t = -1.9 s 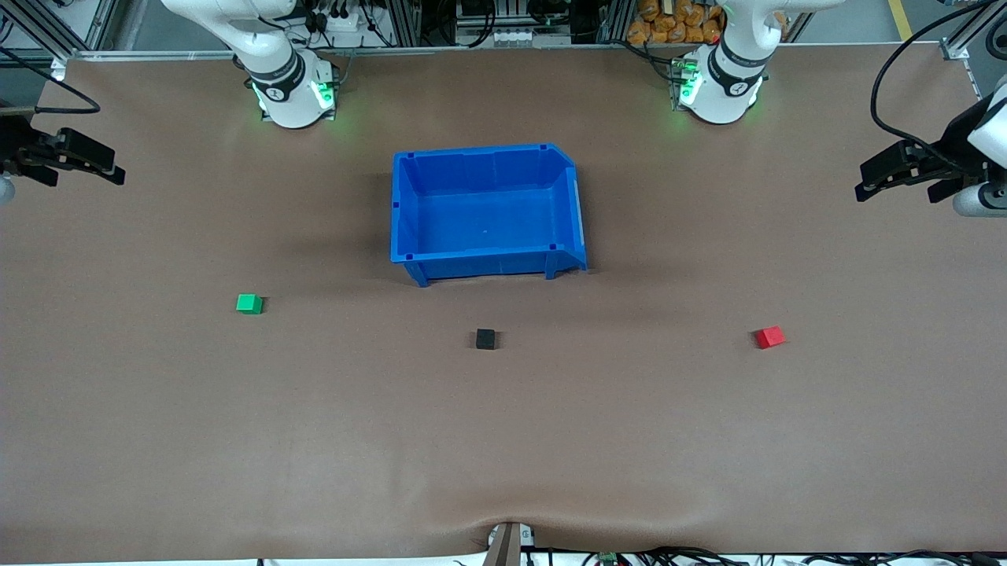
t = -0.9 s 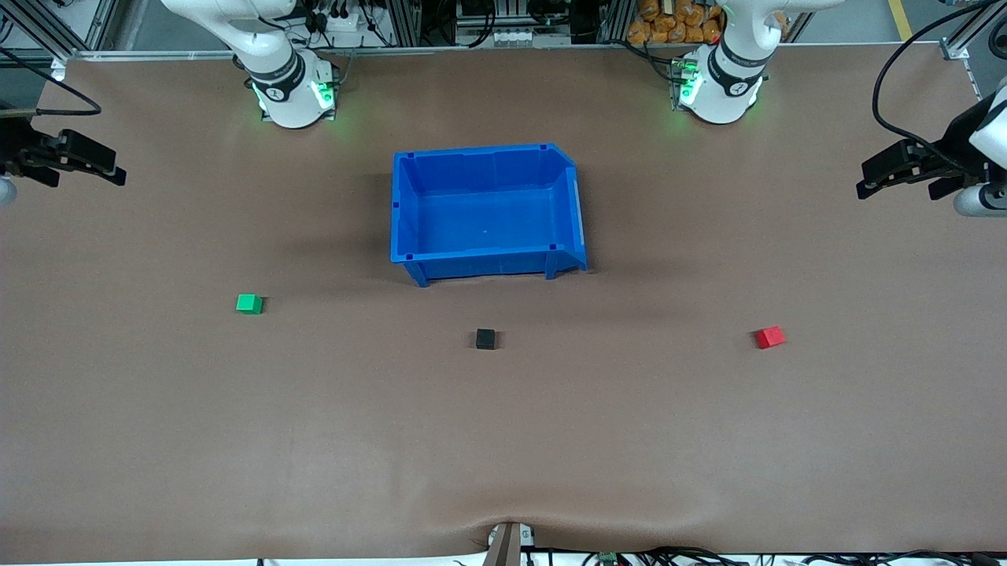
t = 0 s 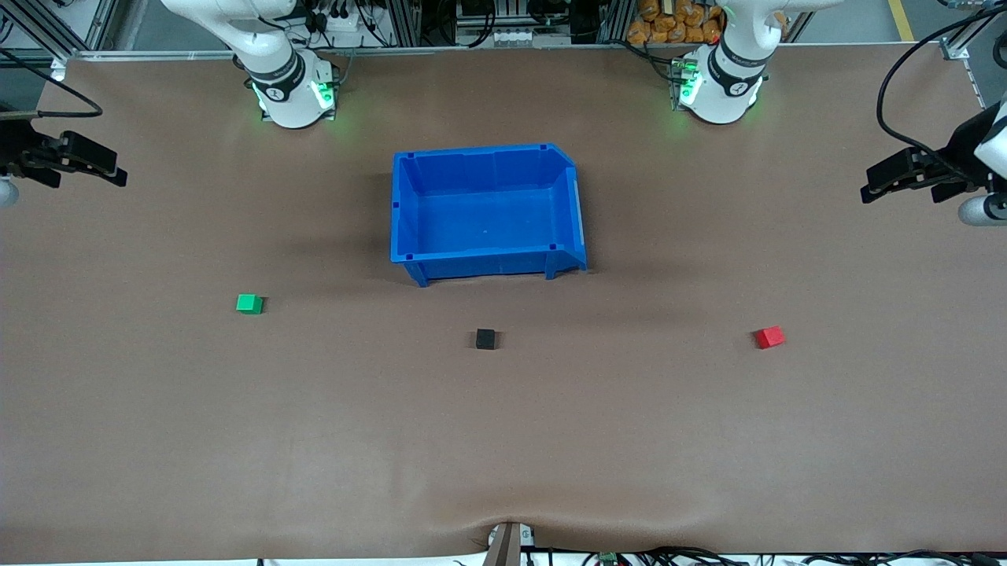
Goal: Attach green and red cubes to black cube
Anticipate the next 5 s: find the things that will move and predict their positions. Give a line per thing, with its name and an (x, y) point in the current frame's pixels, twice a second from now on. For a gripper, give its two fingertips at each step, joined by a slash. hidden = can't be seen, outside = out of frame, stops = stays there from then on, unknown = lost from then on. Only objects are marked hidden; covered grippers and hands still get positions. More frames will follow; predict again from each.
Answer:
green cube: (249, 303) (249, 303) (249, 303) (249, 303) (249, 303) (249, 303) (249, 304) (250, 304) (251, 306) (254, 310) (267, 318)
red cube: (769, 336) (769, 336) (769, 336) (769, 336) (769, 336) (769, 336) (761, 338) (741, 343) (710, 345) (646, 340) (596, 342)
robot's left gripper: (868, 200)/(934, 198) (833, 251)/(893, 249) (799, 312)/(851, 310) (782, 330)/(829, 328) (776, 347)/(818, 343) (762, 347)/(804, 343) (759, 344)/(794, 340) (763, 345)/(780, 342) (701, 353)/(716, 345) (646, 347)/(658, 336) (592, 348)/(602, 334)
robot's right gripper: (63, 183)/(125, 181) (64, 184)/(125, 182) (104, 223)/(160, 221) (157, 272)/(206, 271) (192, 301)/(236, 301) (217, 316)/(258, 316) (230, 311)/(269, 311) (239, 303)/(269, 303) (246, 303)/(261, 303) (246, 307)/(262, 305) (264, 320)/(278, 309)

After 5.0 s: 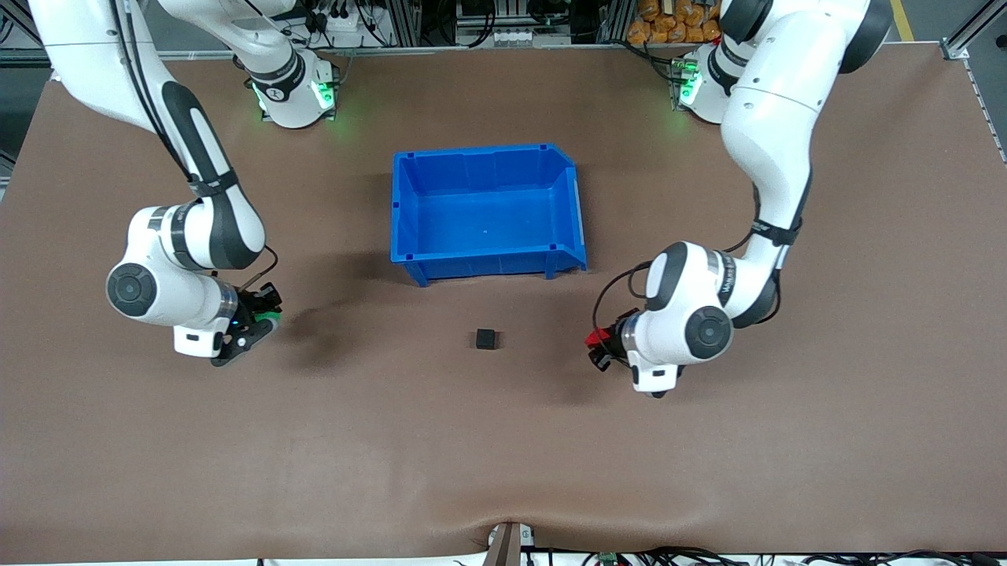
green cube: (267, 318) hidden hidden (350, 338) (377, 337) (403, 337) hidden hidden hidden hidden hidden
red cube: (598, 341) (561, 349) (536, 348) (523, 346) (514, 345) (505, 344) stops
robot's left gripper: (594, 347)/(605, 334) (560, 356)/(567, 341) (540, 359)/(542, 342) (523, 351)/(524, 333) (515, 350)/(517, 333) (506, 354)/(508, 337) (504, 353)/(506, 337) (500, 350)/(501, 333) (501, 358)/(504, 323) (505, 357)/(514, 317) (564, 362)/(581, 321)
robot's right gripper: (262, 319)/(276, 308) (287, 335)/(298, 319) (319, 342)/(328, 325) (351, 351)/(359, 334) (367, 352)/(374, 334) (393, 353)/(399, 336) (405, 351)/(411, 334) (403, 352)/(410, 335) (403, 352)/(409, 335) (407, 349)/(413, 333) (437, 336)/(444, 321)

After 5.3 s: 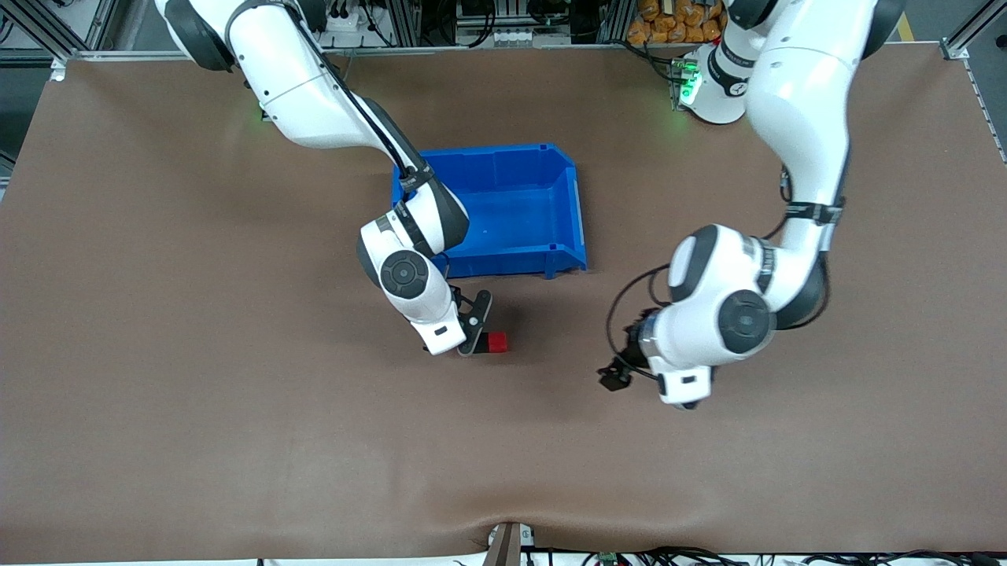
robot's left gripper: (605, 371)/(629, 332) (695, 387)/(735, 361) (758, 384)/(809, 374) (831, 344)/(890, 344) (874, 233)/(944, 242) (875, 186)/(945, 194) (877, 168)/(945, 169) stops
robot's right gripper: (447, 336)/(453, 320) (458, 338)/(464, 322) (456, 343)/(461, 327) (456, 349)/(461, 333) (458, 350)/(462, 334) (458, 355)/(466, 327) (457, 360)/(468, 322) (446, 359)/(459, 320) (353, 388)/(380, 347) (244, 382)/(288, 345) (154, 323)/(209, 298)

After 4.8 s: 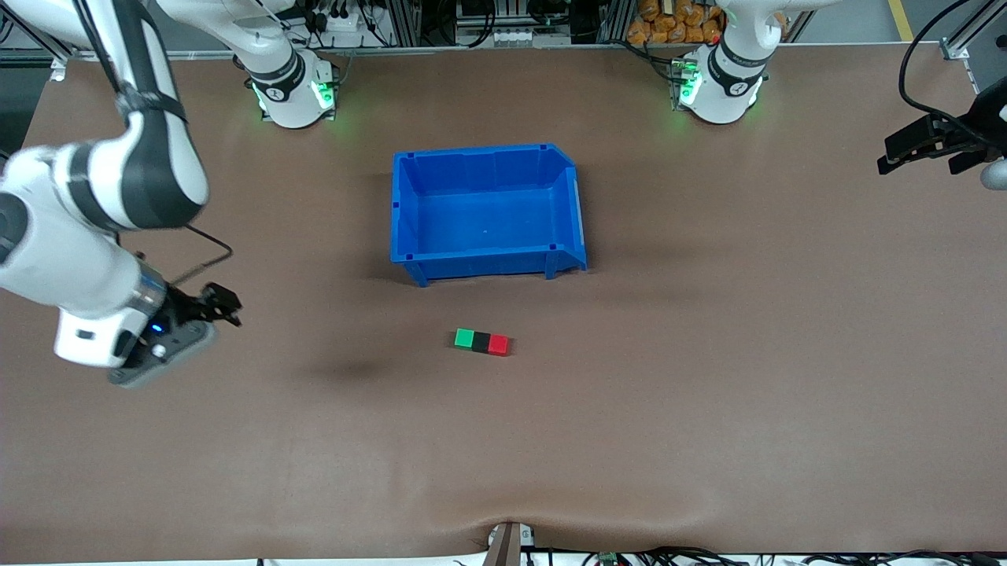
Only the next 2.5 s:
robot's right gripper: (184, 353)/(235, 322) (101, 266)/(159, 251) (84, 209)/(142, 210) (76, 196)/(135, 200) stops

